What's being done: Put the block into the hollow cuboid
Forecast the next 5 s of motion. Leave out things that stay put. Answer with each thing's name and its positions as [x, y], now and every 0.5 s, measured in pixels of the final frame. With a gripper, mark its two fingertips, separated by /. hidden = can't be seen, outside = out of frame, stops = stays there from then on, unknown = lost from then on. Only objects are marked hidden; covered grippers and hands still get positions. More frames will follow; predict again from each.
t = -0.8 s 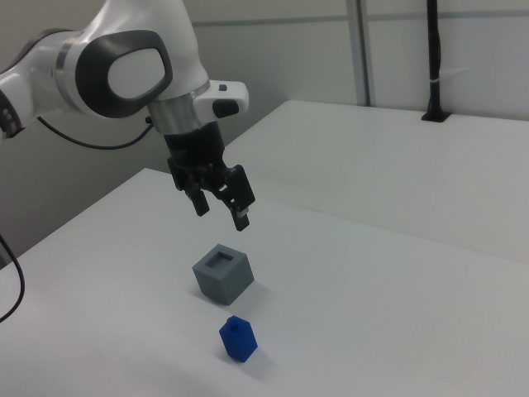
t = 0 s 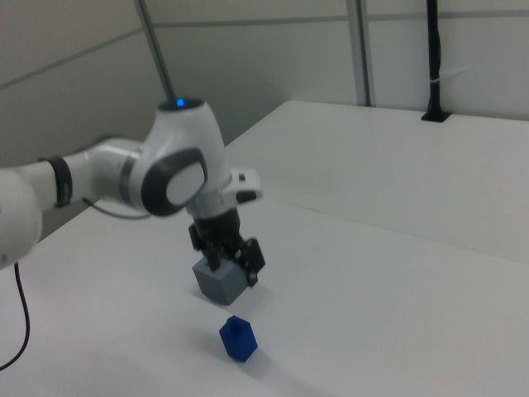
blue block: [238, 339] [238, 339] [235, 314] [231, 282] [225, 256] [219, 247] [214, 249] [210, 251] [209, 252] stops
gripper: [253, 283]/[219, 269] [252, 328]/[218, 315] [244, 342]/[226, 335] [240, 303]/[221, 297] [227, 254]/[210, 250] [228, 251]/[214, 246] [219, 251]/[206, 244] [213, 251]/[200, 243] [211, 255]/[199, 248] stops

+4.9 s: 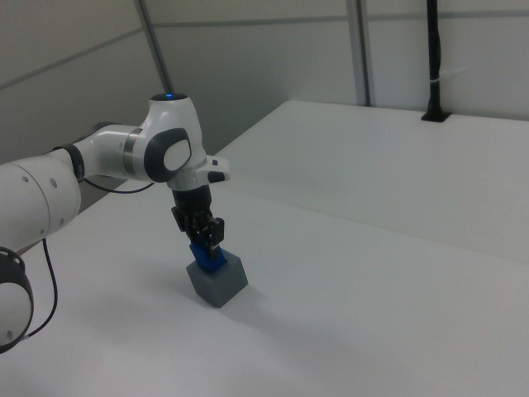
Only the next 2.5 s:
gripper: [213, 256]/[199, 249] [215, 258]/[198, 250] [226, 237]/[199, 226] [232, 220]/[197, 207] [234, 247]/[193, 232] [228, 242]/[191, 226]

